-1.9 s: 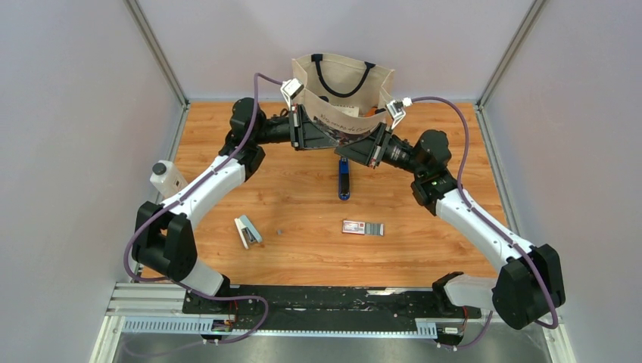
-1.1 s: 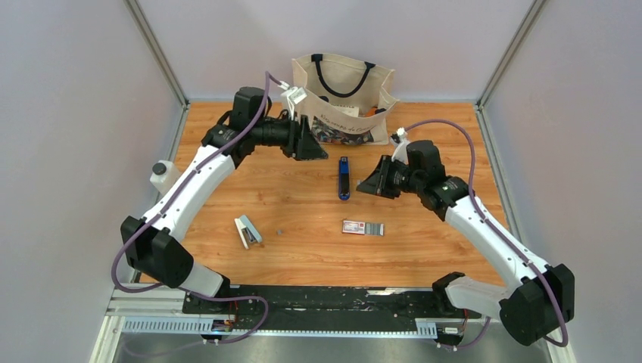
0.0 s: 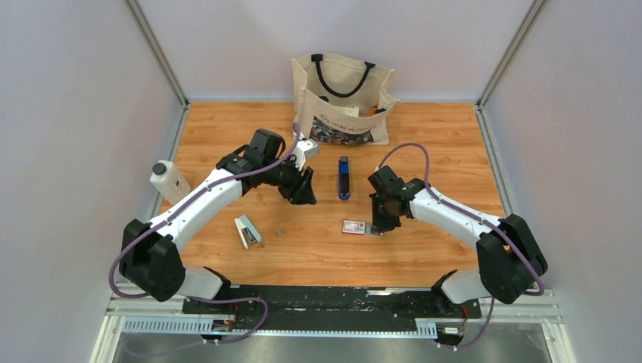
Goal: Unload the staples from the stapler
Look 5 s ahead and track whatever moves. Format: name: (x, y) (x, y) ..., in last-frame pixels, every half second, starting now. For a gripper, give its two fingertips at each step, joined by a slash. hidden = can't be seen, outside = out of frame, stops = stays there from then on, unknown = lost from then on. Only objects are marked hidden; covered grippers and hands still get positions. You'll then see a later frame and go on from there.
robot's left gripper: (309, 194)/(316, 202) (312, 194)/(318, 201) (313, 195)/(318, 201) (313, 195)/(318, 202) (313, 195)/(318, 202) (314, 195)/(318, 202) (316, 198)/(320, 205) (315, 196)/(319, 204) (319, 208)/(324, 216) stops

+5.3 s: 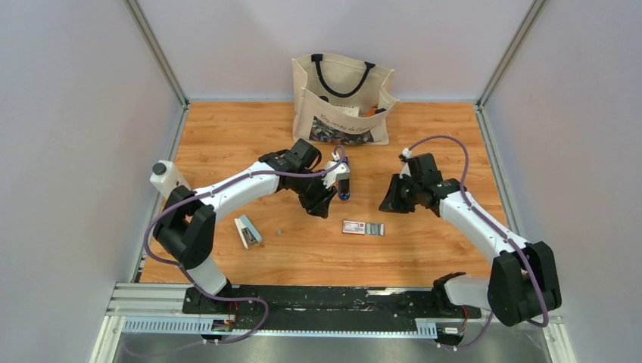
small white and red staple box: (363, 228) (363, 228) (363, 228) (362, 228) (360, 228) (357, 228) (355, 227) (353, 226) (350, 226) stops
robot's left gripper: (323, 209)/(327, 217) (323, 214)/(328, 222) (322, 214)/(326, 223) (327, 216)/(331, 225) (331, 217)/(336, 226) stops
robot's right gripper: (380, 209)/(381, 209) (387, 230)/(390, 231) (384, 227)/(385, 228) (382, 226)/(382, 227) (381, 227)/(382, 227) (377, 229)/(378, 229) (374, 227)/(375, 227) (371, 225)/(372, 225) (365, 225)/(366, 225) (359, 224)/(360, 224) (355, 223)/(357, 224)

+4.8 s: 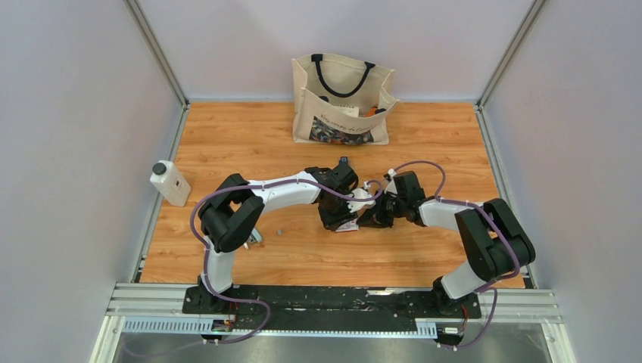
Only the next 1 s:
robot's left gripper: (332, 221)/(335, 230) (331, 221)/(334, 231) (320, 202)/(327, 221)
robot's right gripper: (356, 222)/(358, 223) (355, 224)/(357, 225) (364, 213)/(384, 223)

